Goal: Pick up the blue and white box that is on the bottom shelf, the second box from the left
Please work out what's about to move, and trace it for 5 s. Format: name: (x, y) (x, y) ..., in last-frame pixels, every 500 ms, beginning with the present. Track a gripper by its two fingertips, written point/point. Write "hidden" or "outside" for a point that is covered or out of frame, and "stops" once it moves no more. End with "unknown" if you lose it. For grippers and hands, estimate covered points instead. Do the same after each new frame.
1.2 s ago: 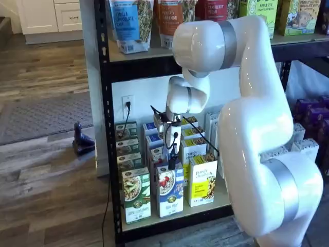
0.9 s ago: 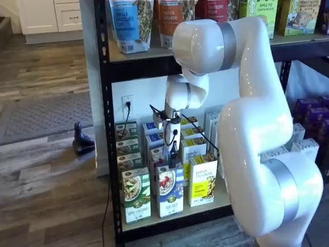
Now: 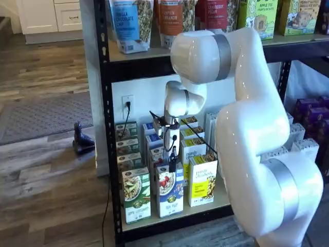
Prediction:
blue and white oatmeal box: (170, 190) (170, 190) (170, 190) (170, 190) (170, 190) (170, 190) (171, 191) (172, 192) (174, 193) (175, 193) (177, 193)
robot gripper: (172, 172)/(168, 161) (171, 174)/(168, 163) (171, 177)/(168, 166) (172, 182)/(168, 170) (173, 185)/(169, 174) (173, 186)/(169, 177) (172, 187)/(170, 180) (172, 186)/(170, 180) (174, 186)/(172, 179) (176, 186)/(174, 179) (177, 186)/(175, 178)

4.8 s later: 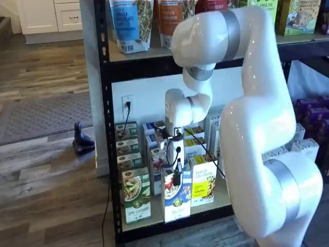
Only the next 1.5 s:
blue and white oatmeal box: (176, 193) (177, 193) (179, 187) (180, 183)
robot gripper: (177, 186)/(174, 179) (178, 185)/(175, 178) (180, 180)/(177, 173) (181, 177)/(178, 169)

